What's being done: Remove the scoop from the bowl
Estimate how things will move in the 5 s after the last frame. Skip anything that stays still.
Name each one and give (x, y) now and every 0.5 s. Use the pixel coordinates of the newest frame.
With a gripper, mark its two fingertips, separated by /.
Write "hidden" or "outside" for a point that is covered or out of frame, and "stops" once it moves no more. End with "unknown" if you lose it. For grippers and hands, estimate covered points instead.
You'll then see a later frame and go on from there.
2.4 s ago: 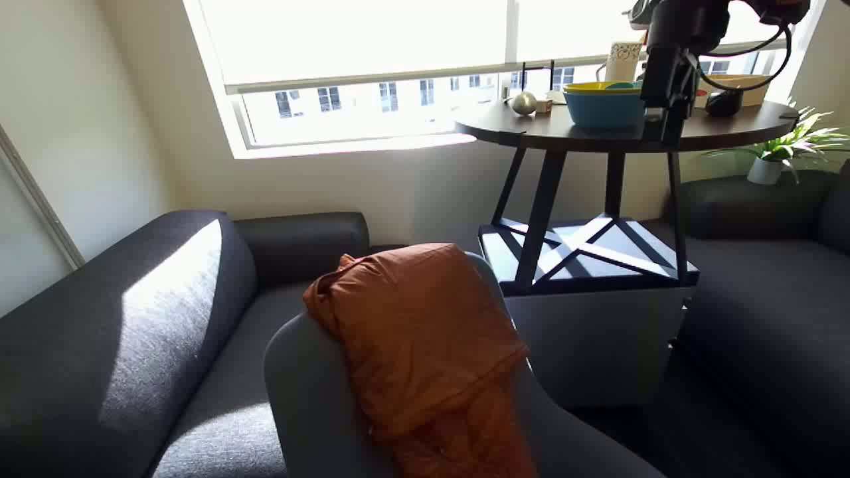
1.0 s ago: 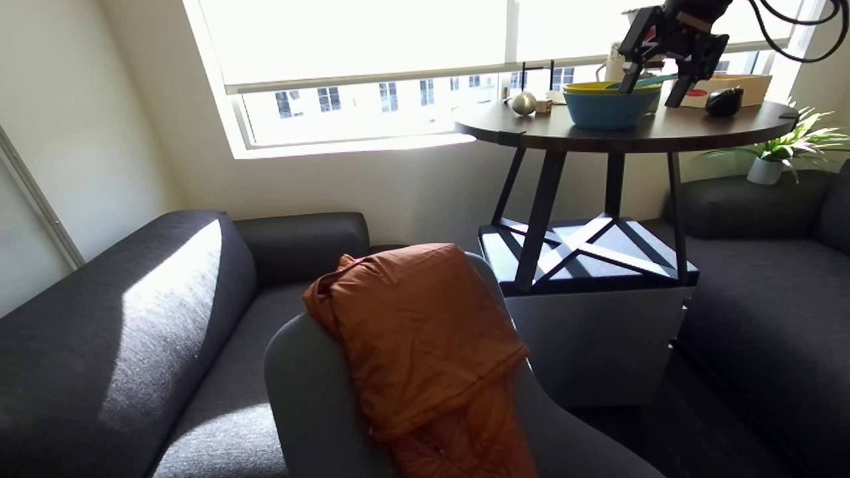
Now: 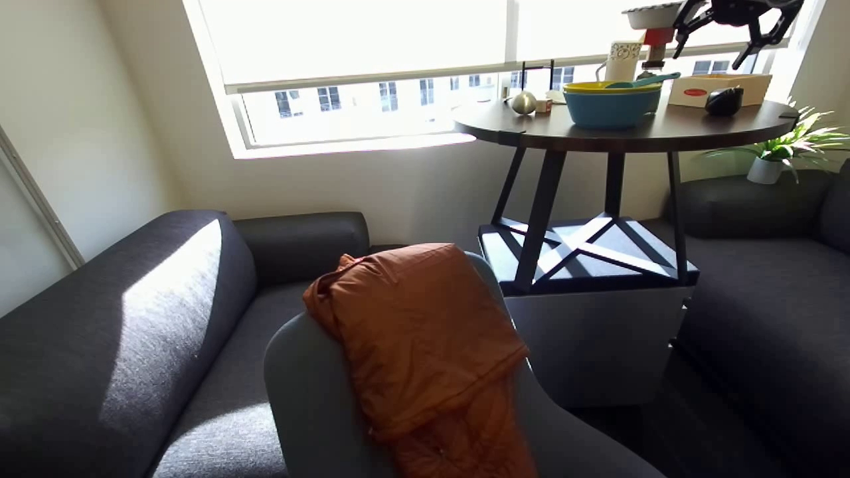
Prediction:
gripper: (730, 68)/(676, 59) (751, 64)/(694, 55) (744, 81)/(687, 69) (731, 84)/(680, 67) (745, 67)/(702, 42) (737, 70)/(699, 45) (712, 74)/(682, 45) (701, 84)/(677, 55) (690, 89)/(671, 61) (682, 90)/(668, 66) (675, 91)/(666, 74)

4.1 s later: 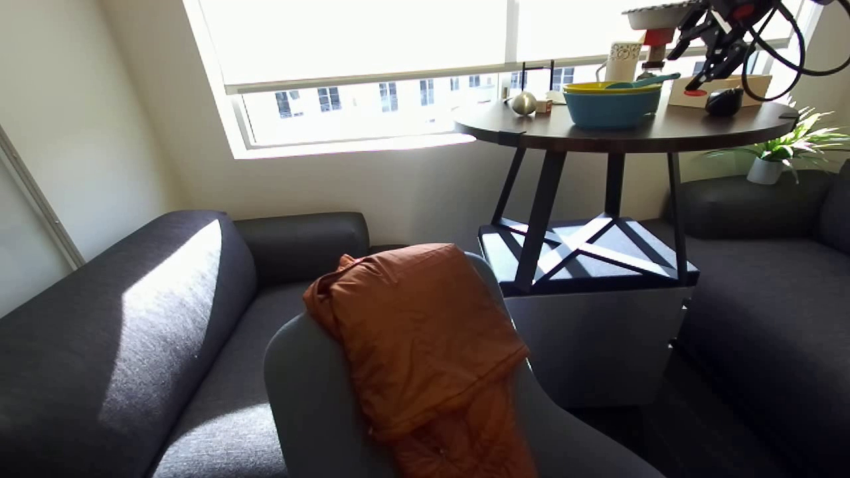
teal scoop: (637, 88) (637, 88) (637, 88) (636, 88) (633, 84) (640, 71) (680, 71) (733, 86) (741, 100) (734, 102) (726, 100)
gripper: (688, 89)/(671, 61) (681, 90)/(668, 68) (673, 89)/(666, 77) (671, 85)/(666, 78) (670, 82)/(666, 74) (670, 69)/(667, 61) (721, 72)/(716, 64) (788, 96)/(783, 89) (794, 108)/(789, 101) (783, 110)/(780, 104) (773, 106)/(771, 100)

